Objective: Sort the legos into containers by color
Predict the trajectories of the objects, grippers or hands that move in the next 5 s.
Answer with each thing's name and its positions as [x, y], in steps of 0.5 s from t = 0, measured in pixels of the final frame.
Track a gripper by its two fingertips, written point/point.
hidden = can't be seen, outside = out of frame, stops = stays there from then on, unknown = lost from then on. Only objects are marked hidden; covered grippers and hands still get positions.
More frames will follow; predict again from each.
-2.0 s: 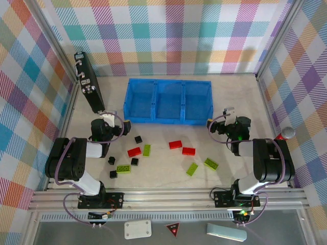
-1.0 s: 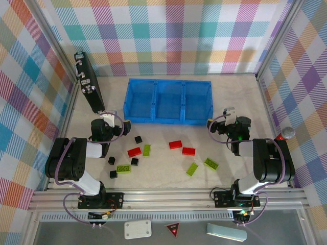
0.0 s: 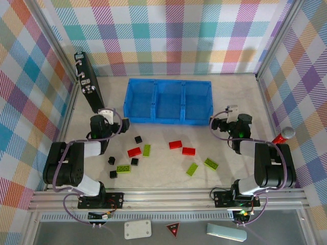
red lego brick: [189, 151] [189, 151] [189, 151] [189, 151] [189, 151] [189, 151] [189, 151] [189, 151] [189, 151] [189, 152] [186, 142]
robot's left gripper: [110, 118]/[126, 119] [103, 115]/[120, 113] [99, 114]/[117, 110] [97, 117]/[116, 115] [97, 119]/[116, 117] [98, 119]/[116, 117] [96, 119]/[116, 118] stops
robot's right gripper: [213, 117]/[228, 115] [215, 118]/[230, 118] [215, 124]/[228, 127] [204, 135]/[215, 140] [192, 145]/[206, 148] [183, 148]/[200, 150] [181, 150]/[198, 152] [182, 151]/[197, 152] [183, 151]/[196, 152] [184, 151]/[195, 152] [182, 142]/[194, 142]

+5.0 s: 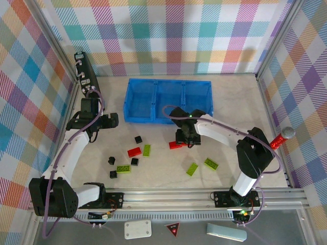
red lego brick: [186, 142] [191, 122] [195, 115] [196, 114] [195, 116] [195, 116] [195, 116] [195, 116] [195, 116] hidden [195, 116]
robot's left gripper: [94, 120]/[114, 119] [94, 120]/[113, 119] [94, 121]/[113, 119] [94, 121]/[114, 120] [95, 121]/[114, 120] [95, 121]/[114, 121] [95, 121]/[114, 121] [96, 121]/[115, 121] [101, 124]/[119, 123] [114, 128]/[129, 126] [126, 133]/[138, 131]
robot's right gripper: [182, 142]/[194, 142] [186, 123]/[198, 123] [191, 113]/[203, 113] [191, 115]/[202, 114] [191, 117]/[202, 117] [191, 116]/[202, 116] [190, 114]/[202, 114] [191, 108]/[204, 109] [189, 116]/[202, 117] [187, 126]/[200, 126] [188, 129]/[200, 129]

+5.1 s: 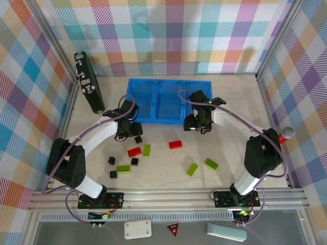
black lego brick: [138, 139] [138, 139] [138, 139] [138, 139] [139, 139] [139, 133] [139, 123] [139, 112] [140, 108] stops
robot's left gripper: [127, 134]/[138, 132] [130, 138]/[141, 137] [135, 142]/[143, 141] [136, 139]/[143, 138] [136, 137]/[143, 136] [137, 138]/[142, 137] [135, 126]/[141, 126] [135, 108]/[141, 108] [137, 107]/[142, 107] [139, 106]/[144, 107] [139, 105]/[145, 106]
robot's right gripper: [188, 129]/[200, 130] [187, 131]/[199, 132] [187, 131]/[200, 131] [188, 130]/[200, 131] [189, 130]/[202, 130] [190, 130]/[203, 130] [191, 134]/[203, 134] [190, 136]/[203, 136] [191, 136]/[203, 137] stops

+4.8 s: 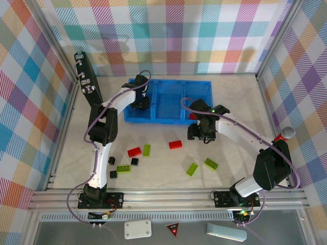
red lego brick: [175, 145] [175, 145] [175, 145] [175, 145] [175, 145] [175, 145] [175, 145] [176, 145] [179, 141] [187, 129] [196, 113]
robot's left gripper: [139, 105]/[145, 106] [139, 104]/[145, 105] [135, 99]/[142, 99] [127, 107]/[135, 108] [119, 117]/[128, 119] stops
robot's right gripper: [192, 138]/[204, 138] [190, 139]/[203, 139] [187, 142]/[199, 142] [177, 144]/[189, 143] [171, 144]/[185, 142] [168, 146]/[183, 144] [170, 146]/[182, 144] [169, 146]/[181, 144] [172, 144]/[184, 142] [182, 131]/[194, 130] [191, 112]/[204, 112]

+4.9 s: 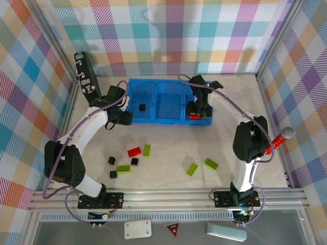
red lego brick: [196, 115] [197, 105] [196, 108] [196, 110] stops
robot's right gripper: [191, 116]/[203, 116] [191, 106]/[202, 106] [191, 108]/[202, 108] [191, 111]/[202, 111] [190, 112]/[202, 112] [190, 111]/[202, 111] [192, 106]/[204, 107] [193, 117]/[206, 118] [198, 136]/[211, 140] [206, 155]/[218, 163] [204, 157]/[217, 166]

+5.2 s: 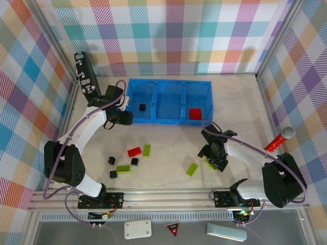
green lego brick: [212, 164] [213, 165] [213, 164] [212, 162] [206, 149] [194, 136] [192, 133] [191, 133] [191, 132] [188, 128] [182, 119]
robot's right gripper: [203, 159]/[216, 168] [204, 161]/[217, 170] [206, 162]/[214, 168] [209, 163]/[213, 166] [203, 149]/[208, 151] [191, 132]/[195, 133] [190, 134]/[198, 134] [189, 133]/[198, 134] [187, 130]/[195, 131] [188, 129]/[193, 129] [178, 112]/[183, 113]

